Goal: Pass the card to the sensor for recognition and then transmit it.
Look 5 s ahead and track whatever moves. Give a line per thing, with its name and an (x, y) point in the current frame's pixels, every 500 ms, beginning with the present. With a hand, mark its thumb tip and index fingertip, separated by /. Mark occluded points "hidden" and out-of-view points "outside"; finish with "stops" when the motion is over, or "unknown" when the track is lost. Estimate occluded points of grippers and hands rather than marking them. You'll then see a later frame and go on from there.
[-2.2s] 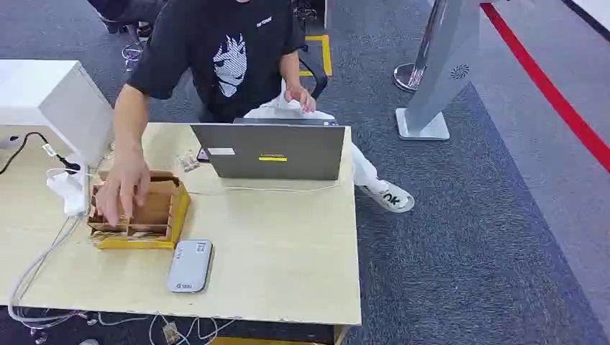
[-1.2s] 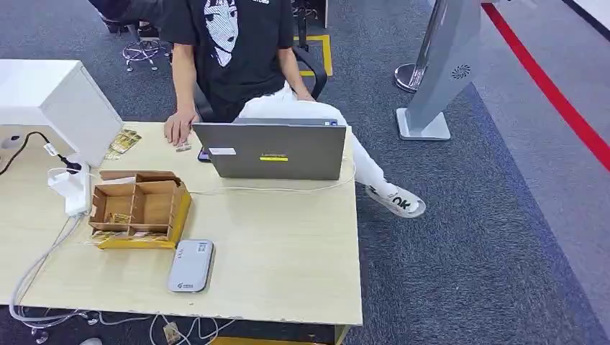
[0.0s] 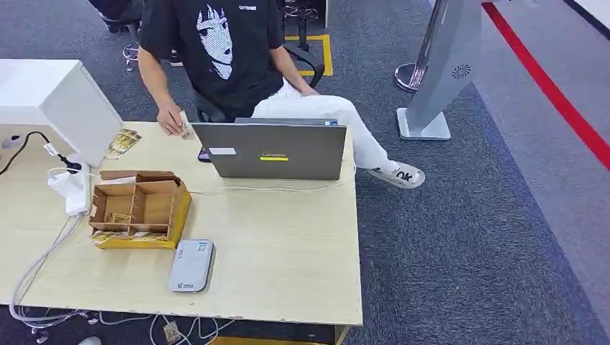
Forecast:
small printed card: (185, 125) (186, 126) (182, 126) (170, 116) (152, 109) (139, 127) (122, 155) (108, 190) (101, 202) (97, 195) (133, 213)
grey robot hand: outside outside outside outside (50, 317)/(21, 311) (63, 293)/(30, 266) (69, 267)/(54, 214) (93, 233)/(78, 174) (102, 216)/(93, 163) (100, 205)/(97, 178) (140, 219)/(139, 206)
human hand on the left: (181, 124)/(178, 133) (183, 123)/(181, 133) (182, 121)/(180, 133) (166, 111)/(166, 122) (145, 106)/(144, 112) (137, 124)/(129, 128) (124, 148)/(113, 150) (109, 180)/(97, 179) (103, 192)/(91, 189) (101, 180)/(82, 180) (114, 171)/(94, 179)
human hand on the right: (302, 93)/(315, 97) (301, 96)/(313, 101) (300, 99)/(310, 106) stops

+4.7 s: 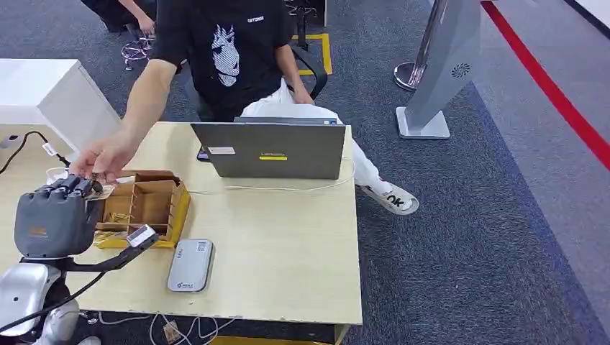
small printed card: (95, 192) (158, 227) (195, 252) (195, 259) (191, 248) (173, 194) (171, 179) (169, 163) stops
grey robot hand: (99, 200)/(98, 186) (166, 232)/(166, 219) (205, 256)/(206, 243) (202, 264)/(203, 251) (198, 251)/(200, 238) (179, 199)/(180, 187) (183, 202)/(169, 172) (186, 206)/(159, 157) (174, 222)/(148, 167) (152, 246)/(138, 192) (130, 271)/(128, 217)
human hand on the left: (99, 172)/(76, 174) (125, 171)/(105, 183) (141, 170)/(124, 188) (165, 150)/(155, 154) (167, 134)/(163, 144) (175, 173)/(188, 179) (171, 167)/(175, 175) (167, 160)/(163, 170) (166, 161)/(156, 170) (167, 166)/(153, 172) (169, 172)/(150, 173)

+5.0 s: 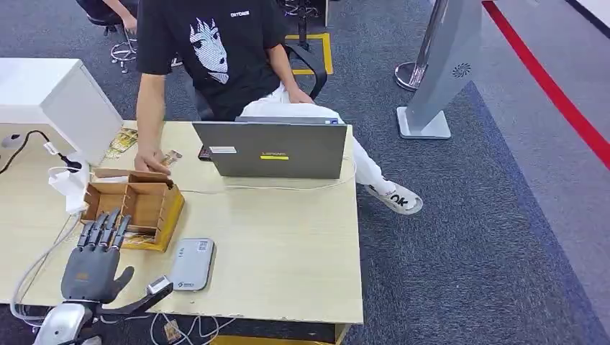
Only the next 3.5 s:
yellow printed card: (132, 238) (132, 238) (132, 238) (133, 239) (133, 236) (133, 235) (120, 194) (107, 153)
grey robot hand: (130, 271)/(128, 217) (128, 261)/(125, 209) (129, 253)/(126, 210) (129, 247)/(129, 232) (128, 240)/(128, 230) (128, 239)/(128, 229) (110, 203)/(109, 192) (91, 166)/(90, 155)
human hand on the left: (169, 172)/(150, 173) (159, 169)/(136, 173) (155, 169)/(131, 173) (154, 171)/(131, 173) (153, 171)/(131, 173) (153, 171)/(131, 173) (130, 157)/(113, 160) (106, 144)/(95, 147)

